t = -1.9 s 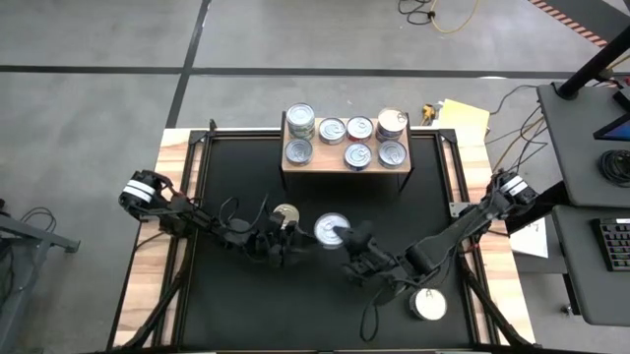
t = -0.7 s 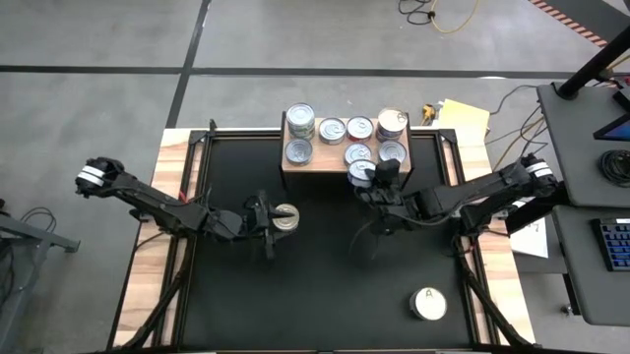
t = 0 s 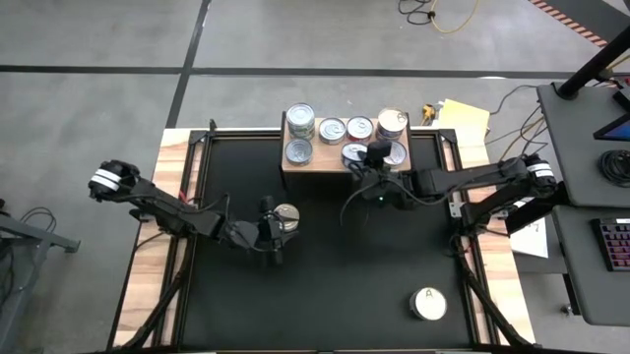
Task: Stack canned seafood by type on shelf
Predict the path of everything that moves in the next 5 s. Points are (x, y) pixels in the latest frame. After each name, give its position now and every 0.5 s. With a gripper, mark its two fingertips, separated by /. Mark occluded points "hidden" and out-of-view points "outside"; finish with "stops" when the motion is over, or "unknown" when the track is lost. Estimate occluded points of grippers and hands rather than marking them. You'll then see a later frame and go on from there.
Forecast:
right gripper: (357, 152)/(353, 166) (351, 147)/(353, 160) (353, 148)/(354, 161) (353, 148)/(354, 162) (354, 148)/(355, 162) (356, 147)/(356, 163) (359, 145)/(357, 164) (362, 147)/(360, 166) (366, 150)/(362, 168) (370, 152)/(365, 170) (384, 187)/(381, 199)

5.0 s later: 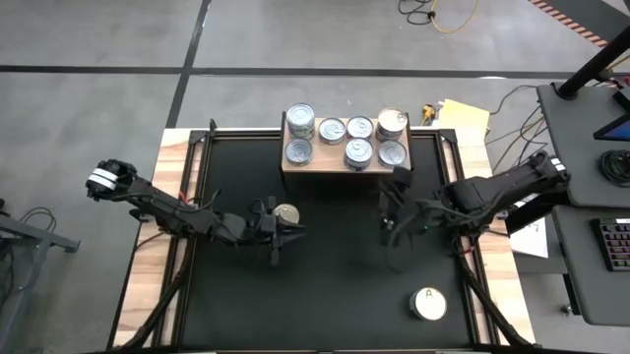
left gripper: (306, 227)/(305, 233) (306, 224)/(305, 228) (307, 222)/(306, 226) (308, 221)/(307, 225) (309, 219)/(308, 223) (310, 220)/(309, 223) (310, 220)/(309, 223) (310, 220)/(309, 223) (310, 220)/(309, 223) (307, 231)/(306, 234) (297, 241)/(297, 246)
right gripper: (384, 187)/(381, 199) (387, 216)/(385, 226) (375, 203)/(374, 211) (362, 190)/(363, 196) (352, 177)/(354, 182) (351, 169)/(354, 173) (351, 167)/(354, 171) (351, 166)/(354, 170) (353, 166)/(356, 170) (361, 174)/(364, 179) (377, 193)/(378, 198)

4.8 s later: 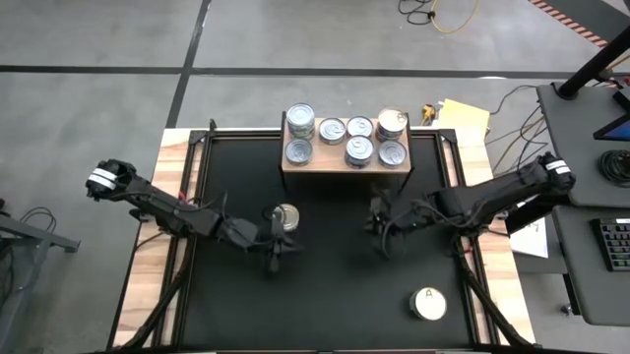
gold-lidded can with blue label: (285, 217) (285, 217) (285, 217) (285, 217) (285, 217) (287, 219) (292, 235) stops
left gripper: (302, 247)/(300, 250) (289, 231)/(292, 241) (280, 222)/(287, 235) (280, 222)/(287, 232) (280, 221)/(287, 230) (283, 223)/(288, 231) (289, 234)/(291, 243) (287, 238)/(287, 246) (282, 240)/(281, 246) (281, 241)/(279, 246) (285, 242)/(285, 247)
right gripper: (372, 188)/(374, 193) (383, 201)/(385, 206) (392, 210)/(393, 215) (397, 210)/(398, 215) (398, 210)/(399, 215) (398, 210)/(399, 215) (396, 210)/(397, 215) (380, 218)/(382, 223) (361, 228)/(363, 232) (345, 234)/(348, 238) (342, 233)/(345, 237)

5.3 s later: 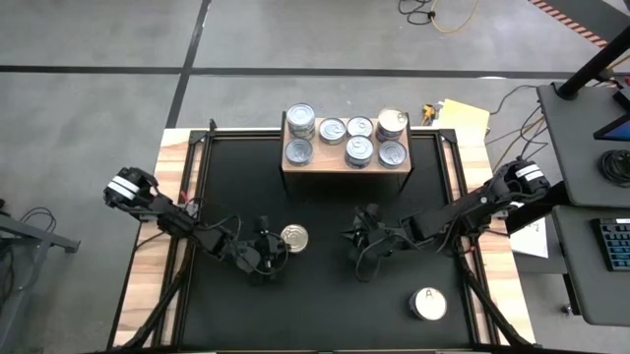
gold-lidded can with blue label: (293, 239) (293, 239) (293, 239) (293, 239) (293, 239) (293, 241) (292, 241) (291, 242) (290, 242) (292, 238) (316, 232)
right gripper: (340, 233)/(343, 237) (335, 235)/(339, 239) (328, 237)/(334, 242) (321, 239)/(328, 245) (316, 242)/(324, 248) (314, 239)/(323, 248) (308, 240)/(318, 249) (295, 245)/(305, 251) (297, 250)/(301, 241) (299, 246)/(303, 235) (323, 242)/(327, 230)

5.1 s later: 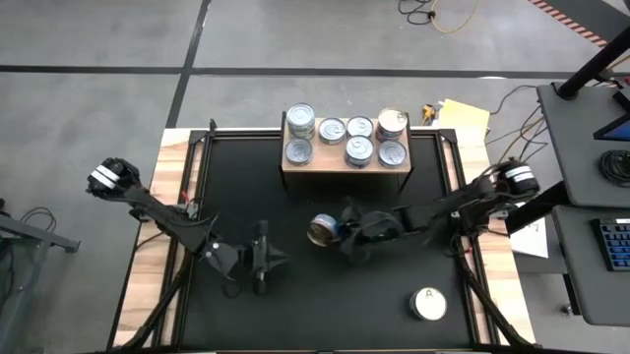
gold-lidded can with blue label: (323, 230) (332, 242) (337, 245) (335, 246) (330, 247) (328, 245) (324, 238) (317, 239) (313, 251) (318, 259) (325, 261)
left gripper: (291, 256)/(288, 261) (306, 234)/(302, 244) (317, 243)/(314, 256) (320, 246)/(316, 257) (324, 249)/(319, 258) (325, 248)/(320, 257) (323, 242)/(318, 251) (314, 241)/(311, 250) (309, 249)/(306, 259) (314, 255)/(310, 266) (321, 258)/(316, 269)
right gripper: (330, 241)/(334, 229) (337, 252)/(344, 240) (343, 253)/(348, 244) (341, 254)/(346, 246) (337, 255)/(342, 247) (335, 254)/(341, 246) (336, 255)/(342, 242) (336, 255)/(346, 247) (350, 252)/(355, 262) (346, 249)/(349, 270) (328, 249)/(335, 269)

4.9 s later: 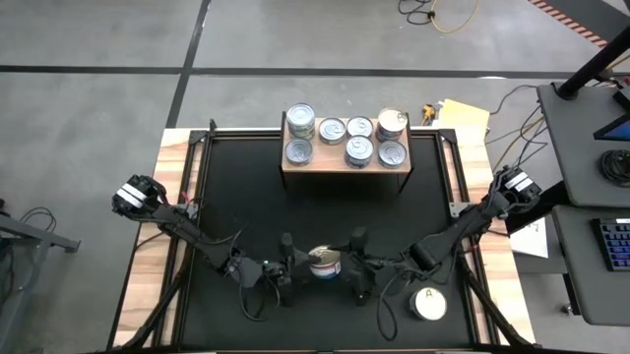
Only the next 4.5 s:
gold-lidded can with blue label: (325, 262) (325, 258) (339, 225) (359, 170) (378, 129) (387, 122) (392, 118) stops
left gripper: (321, 259)/(316, 268) (319, 254)/(314, 269) (315, 240)/(313, 260) (312, 246)/(311, 264) (303, 244)/(302, 257) (293, 216)/(292, 226) (291, 200)/(292, 208) (288, 200)/(289, 207) stops
right gripper: (328, 248)/(335, 270) (328, 252)/(335, 265) (341, 223)/(345, 235) (360, 169)/(362, 181) (376, 127)/(376, 140) (384, 119)/(383, 132) (389, 115)/(387, 128) stops

